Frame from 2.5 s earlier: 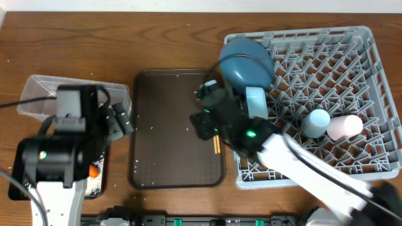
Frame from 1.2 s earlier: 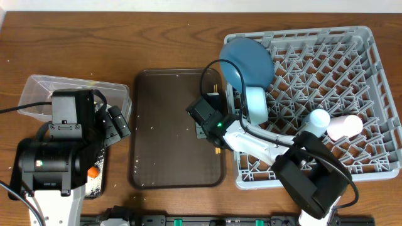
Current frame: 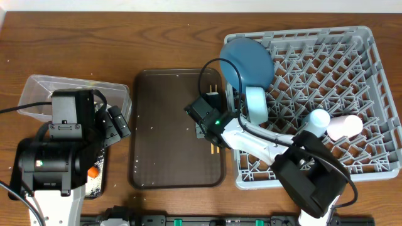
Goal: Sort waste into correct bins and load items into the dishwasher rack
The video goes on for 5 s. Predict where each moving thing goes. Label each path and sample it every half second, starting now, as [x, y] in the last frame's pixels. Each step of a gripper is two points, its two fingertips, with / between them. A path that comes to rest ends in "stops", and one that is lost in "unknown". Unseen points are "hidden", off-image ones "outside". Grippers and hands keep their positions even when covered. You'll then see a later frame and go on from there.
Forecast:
wooden chopstick: [212, 119] [201, 112] [212, 101] [293, 83] [288, 98] [281, 104] stops
wooden chopstick: [217, 119] [217, 119] [217, 119] [217, 119] [217, 119] [217, 119] [217, 119] [217, 119] [217, 119] [214, 118] [205, 117]
small light blue bowl: [256, 105] [256, 105] [256, 105] [256, 105] [256, 105] [254, 106] [249, 107] [244, 109] stops
robot's right gripper: [206, 122]/[213, 122] [208, 121]/[208, 121] [206, 101]/[206, 101] [302, 84]/[302, 84] [283, 99]/[298, 98] [240, 88]/[252, 83] [198, 110]/[207, 107] [202, 118]/[211, 116] [206, 120]/[219, 118] [202, 120]/[211, 120] [207, 119]/[207, 119]

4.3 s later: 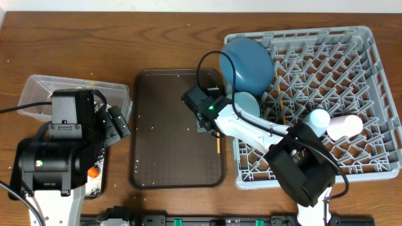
wooden chopstick: [217, 119] [208, 118] [227, 112] [265, 103] [292, 98] [283, 107] stops
robot's right gripper: [207, 120]/[217, 119] [206, 120]/[206, 120] [200, 112]/[200, 112] [278, 77]/[278, 77] [292, 99]/[299, 98] [258, 94]/[291, 87] [282, 125]/[323, 114] [308, 117]/[351, 118] [293, 127]/[329, 127] [289, 128]/[323, 127] [289, 128]/[323, 127]

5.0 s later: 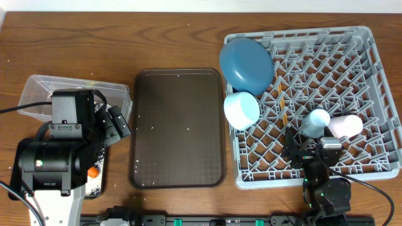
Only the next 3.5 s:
robot's left gripper: [85, 143]/[118, 122] [84, 143]/[117, 122] [78, 128]/[105, 109] [92, 135]/[118, 123] [103, 134]/[127, 123] stops

